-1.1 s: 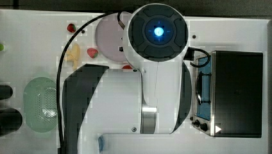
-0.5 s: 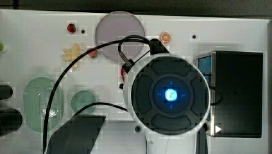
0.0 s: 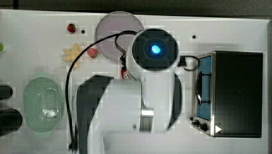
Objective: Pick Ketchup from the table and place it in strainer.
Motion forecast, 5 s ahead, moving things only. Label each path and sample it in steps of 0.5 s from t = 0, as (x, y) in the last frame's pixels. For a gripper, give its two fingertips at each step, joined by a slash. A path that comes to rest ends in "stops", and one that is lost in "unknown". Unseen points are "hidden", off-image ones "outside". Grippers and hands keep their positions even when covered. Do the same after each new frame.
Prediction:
red ketchup bottle: (129, 83) hidden hidden hidden (131, 82) (129, 81) (128, 81) hidden (91, 86) (52, 103) (44, 105)
gripper: (151, 82)/(130, 66) (146, 83)/(126, 78) (142, 73)/(122, 74) (140, 82)/(122, 84) (139, 85)/(122, 88) (138, 84)/(124, 86) (137, 84)/(124, 86) (136, 84)/(120, 87) (108, 83)/(89, 85) (56, 104)/(39, 105) (39, 108)/(22, 107)

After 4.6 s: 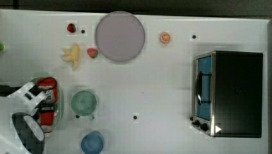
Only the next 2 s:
gripper: (52, 106)/(35, 107) (40, 108)/(22, 106) (52, 108)/(32, 105) (65, 102)/(44, 94) (110, 88)/(90, 70)

